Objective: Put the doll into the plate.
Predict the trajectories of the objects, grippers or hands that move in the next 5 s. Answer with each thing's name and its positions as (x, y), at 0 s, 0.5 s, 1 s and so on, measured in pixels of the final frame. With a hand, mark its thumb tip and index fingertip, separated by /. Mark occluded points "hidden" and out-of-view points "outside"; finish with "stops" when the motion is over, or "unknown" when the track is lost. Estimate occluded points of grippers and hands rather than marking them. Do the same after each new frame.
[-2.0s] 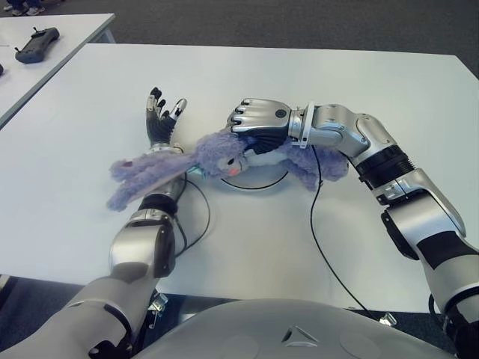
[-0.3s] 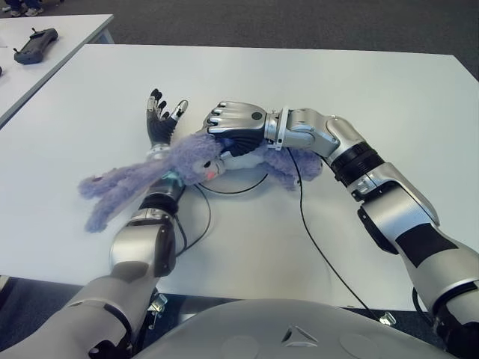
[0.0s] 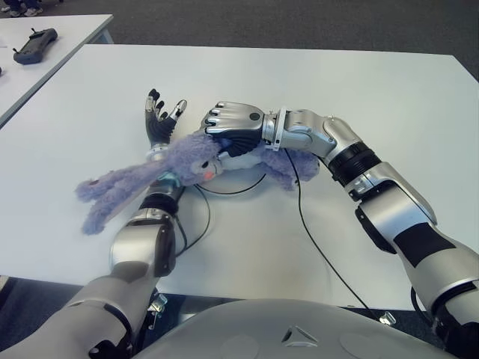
purple plush rabbit doll: (210, 165) (210, 163) (214, 157) (221, 152) (221, 151) (221, 149) (222, 146) (224, 142) stops
white black-rimmed plate: (231, 159) (231, 158) (233, 156) (237, 153) stops
right robot hand: (219, 157)/(201, 130) (220, 155)/(200, 130) (223, 151)/(202, 128) (225, 150)/(205, 122) (226, 157)/(200, 114) (227, 154)/(200, 108) (227, 146)/(198, 104) (226, 138)/(195, 101) (221, 132)/(188, 92) (215, 126)/(180, 83) (210, 119)/(173, 73)

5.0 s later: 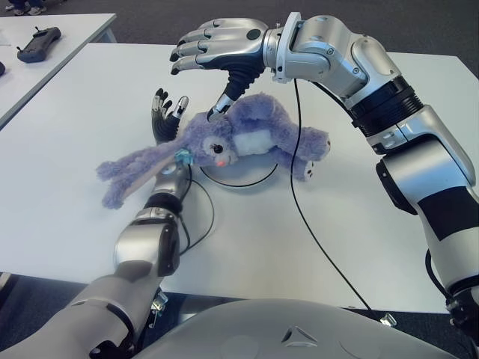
right robot hand: (210, 119)/(172, 73) (225, 78)/(193, 27) (241, 47)/(219, 0) (257, 31)/(251, 0) (270, 21)/(278, 0) (273, 33)/(285, 2) (277, 37)/(289, 9) (279, 34)/(290, 10) (282, 34)/(291, 13) (290, 31)/(295, 16) (295, 40)/(300, 29)

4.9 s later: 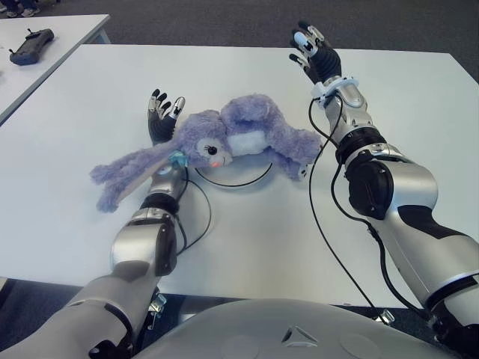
purple plush rabbit doll: (219, 142) (219, 142) (216, 142) (213, 142) (211, 143) (209, 143) (208, 143) stops
white black-rimmed plate: (234, 151) (233, 151) (231, 151) (227, 151) (225, 151) (224, 151) stops
left robot hand: (182, 98)/(157, 90) (182, 98)/(158, 90) (181, 99)/(159, 90) (178, 99)/(159, 91) (175, 99)/(157, 91) (172, 99)/(155, 90) (169, 99)/(152, 89) (166, 98)/(149, 87) (163, 98)/(146, 86) stops
right robot hand: (295, 34)/(299, 22) (296, 64)/(301, 58) (295, 79)/(303, 74) (294, 91)/(302, 88) (291, 95)/(299, 89) (288, 98)/(297, 90) (281, 103)/(295, 90) (274, 108)/(294, 90) (269, 113)/(292, 90) (268, 118)/(286, 91) (268, 122)/(281, 93)

